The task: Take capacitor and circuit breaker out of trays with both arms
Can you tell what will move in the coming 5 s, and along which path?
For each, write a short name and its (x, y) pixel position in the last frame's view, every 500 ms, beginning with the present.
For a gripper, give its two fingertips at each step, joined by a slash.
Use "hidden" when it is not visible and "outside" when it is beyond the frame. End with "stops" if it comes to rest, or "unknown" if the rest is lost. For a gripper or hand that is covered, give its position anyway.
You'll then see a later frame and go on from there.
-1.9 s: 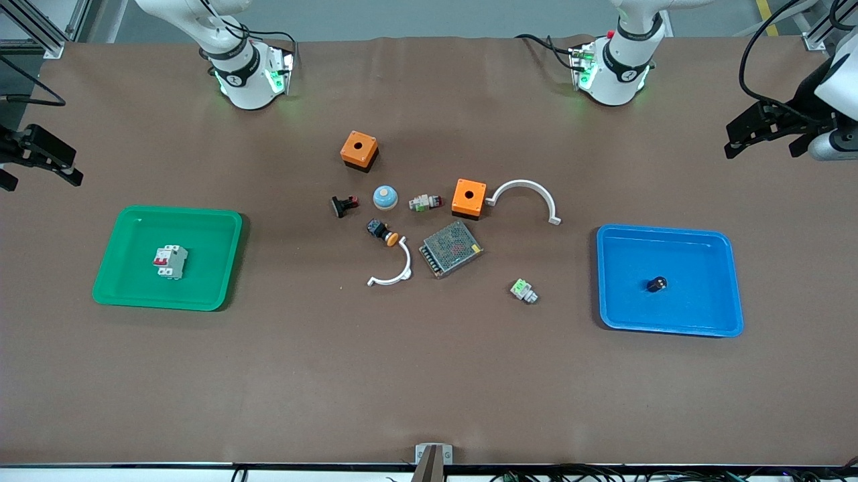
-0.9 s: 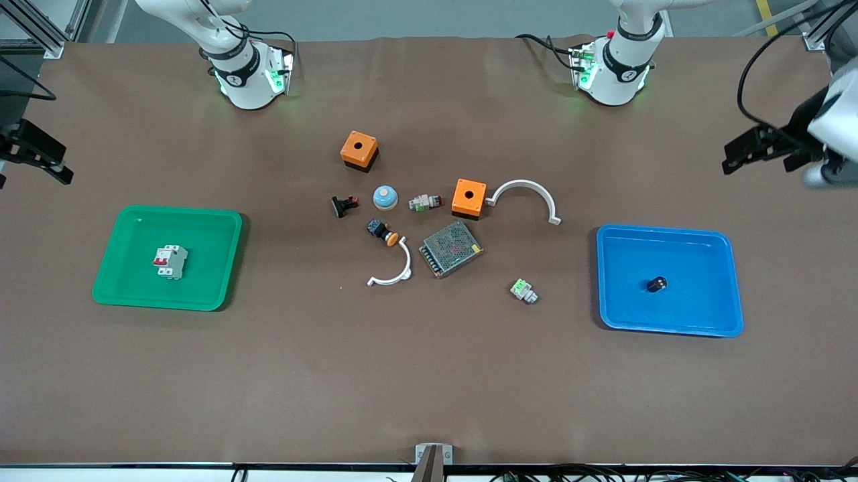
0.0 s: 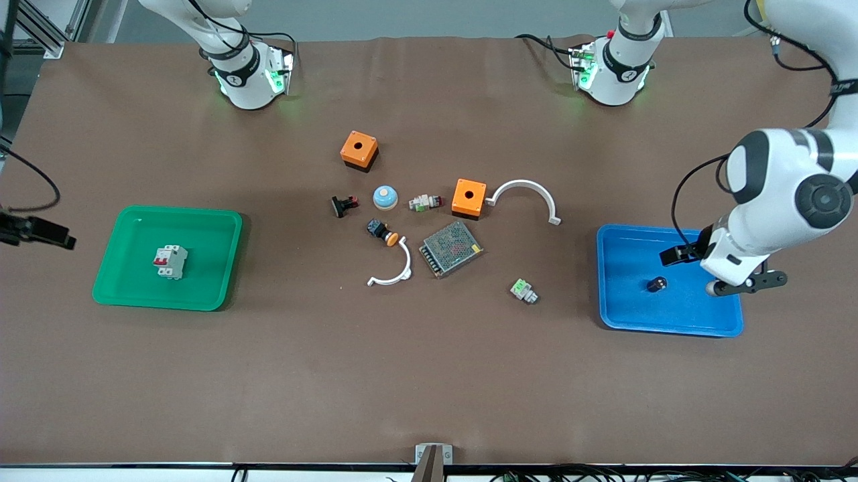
white circuit breaker with red switches: (170, 261) (170, 261) (170, 261) (170, 261) (170, 261) (170, 261) (178, 262) (194, 264) (235, 264) (293, 265) (329, 266)
small black capacitor: (656, 284) (656, 284) (656, 284) (656, 284) (656, 285) (642, 281) (593, 269) (532, 253) (500, 245) stops
robot's left gripper: (667, 262)/(707, 255) (656, 276)/(690, 267) (652, 282)/(679, 274) (650, 288)/(674, 278) (653, 287)/(667, 281) (648, 289)/(660, 284) (569, 266)/(581, 261) (505, 250)/(516, 244) (499, 247)/(510, 242) (490, 265)/(519, 251) (545, 283)/(581, 267)
robot's right gripper: (22, 241)/(72, 245) (88, 271)/(128, 275) (124, 260)/(160, 262) (141, 260)/(174, 260) (153, 260)/(179, 260) (157, 258)/(176, 258) (160, 257)/(174, 257) (155, 259)/(170, 259) (239, 255)/(254, 256) (298, 256)/(313, 257) (328, 259)/(343, 260)

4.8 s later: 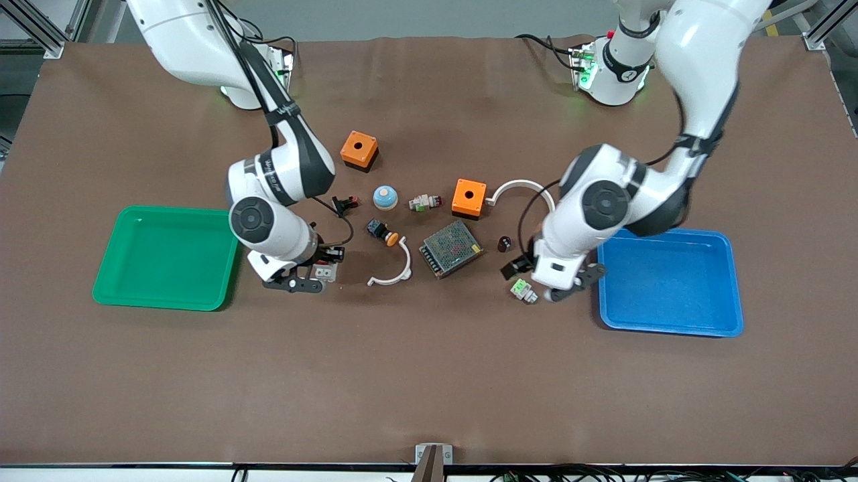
white circuit breaker with red switches: (324, 265) (334, 268) (345, 270) stops
robot's left gripper: (509, 273)/(541, 256) (611, 301)/(651, 287) (719, 290)/(769, 276) (730, 247)/(784, 232) (751, 194)/(807, 186) (742, 179)/(801, 175) (744, 168)/(802, 165) (747, 159)/(806, 156) stops
robot's right gripper: (318, 258)/(333, 259) (330, 261)/(345, 263) (337, 264)/(351, 266) (341, 263)/(355, 264) (319, 261)/(355, 263) (215, 209)/(261, 210) (86, 168)/(137, 165) (34, 175)/(87, 174) outside/(57, 177) outside/(40, 196) outside/(38, 199)

